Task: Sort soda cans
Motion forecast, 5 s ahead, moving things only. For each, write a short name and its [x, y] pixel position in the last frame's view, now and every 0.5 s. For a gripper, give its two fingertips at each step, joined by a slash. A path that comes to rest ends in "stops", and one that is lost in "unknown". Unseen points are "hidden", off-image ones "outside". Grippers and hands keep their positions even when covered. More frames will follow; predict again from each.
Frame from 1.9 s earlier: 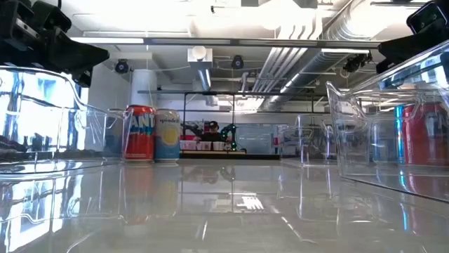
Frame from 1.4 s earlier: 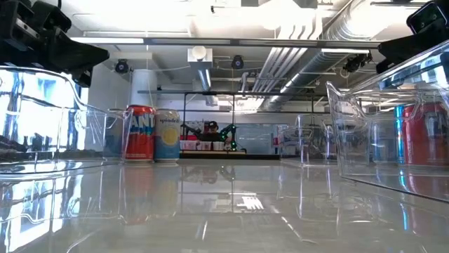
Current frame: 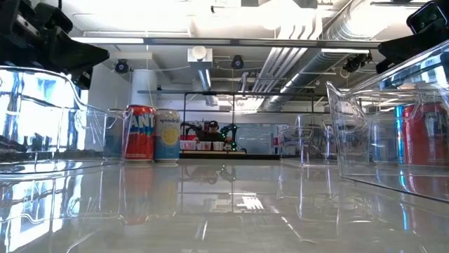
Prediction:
robot's left gripper: [109, 56]/[109, 56] [112, 36]/[112, 36] [110, 21]/[110, 21] [109, 7]/[106, 2] [145, 20]/[144, 11] [171, 27]/[172, 21] [184, 93]/[178, 93] [184, 106]/[178, 109] [178, 111]/[175, 111] [174, 122]/[170, 122] [175, 129]/[167, 130]

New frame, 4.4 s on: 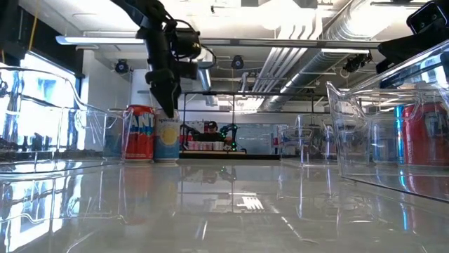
white and blue Spindrift can: [167, 136] [169, 132] [171, 128] [177, 115] [187, 88] [168, 46] [69, 12] [25, 39] [19, 67] [12, 94] [9, 111]
robot's left gripper: [175, 120]/[170, 119] [175, 130]/[167, 130] [175, 127]/[166, 128] [189, 112]/[180, 112] [207, 88]/[197, 88] [197, 33]/[181, 26] outside [58, 35]/[19, 18] [31, 82]/outside [21, 95]/outside [14, 94]/outside

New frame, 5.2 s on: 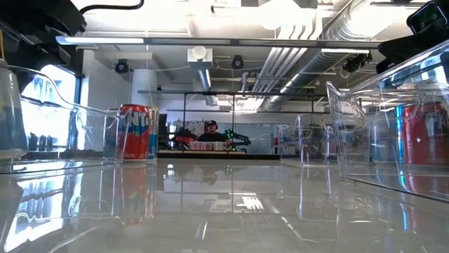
white and blue Spindrift can: [10, 111] [11, 111] [10, 110] [5, 108] [2, 105] hidden hidden hidden hidden hidden hidden
robot's left gripper: [14, 94]/outside [31, 96]/outside [25, 97]/outside [16, 86]/outside [0, 95]/outside outside [16, 64]/outside [118, 68]/[110, 64] [121, 95]/[115, 94] [126, 104]/[114, 102] [126, 111]/[116, 109]

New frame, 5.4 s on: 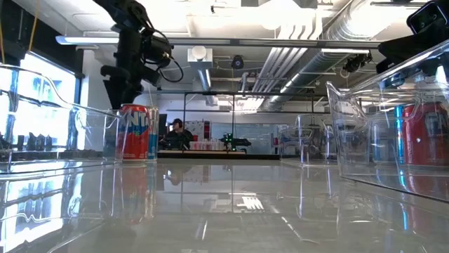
white and blue Spindrift can: [116, 134] [115, 134] [112, 128] [105, 98] [96, 83] [103, 72] [97, 37] [39, 58] [19, 96] [15, 108] [13, 109]
robot's left gripper: [125, 116]/[117, 114] [124, 120]/[117, 118] [117, 114]/[111, 113] [107, 80]/[101, 81] [100, 67]/[88, 67] [109, 59]/[95, 64] [110, 19]/[90, 6] [54, 31]/outside [34, 76]/outside [32, 82]/outside [32, 74]/outside

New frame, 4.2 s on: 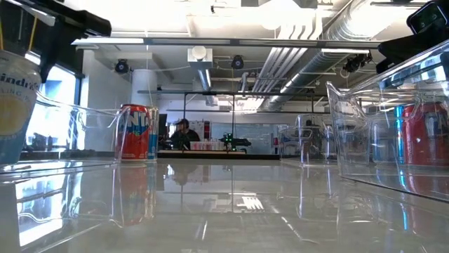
robot's left gripper: [36, 80]/outside [22, 80]/outside [44, 59]/outside [96, 81]/[76, 76] [87, 120]/[74, 121] [77, 122]/[73, 122] [68, 121]/[68, 121] [68, 121]/[67, 121] [72, 113]/[71, 111] [99, 86]/[101, 82] outside

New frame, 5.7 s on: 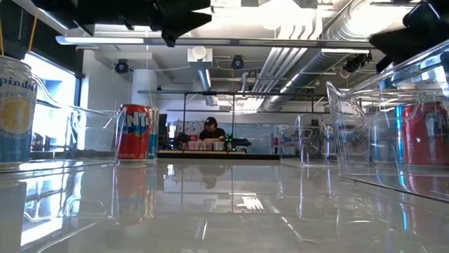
robot's left gripper: [213, 18]/[212, 5] [203, 18]/[201, 2] [198, 17]/[197, 1] [198, 19]/[196, 4] [197, 25]/[195, 11] [194, 34]/[192, 21] stops
robot's right gripper: [367, 39]/[367, 39] outside outside outside outside outside outside outside outside outside outside

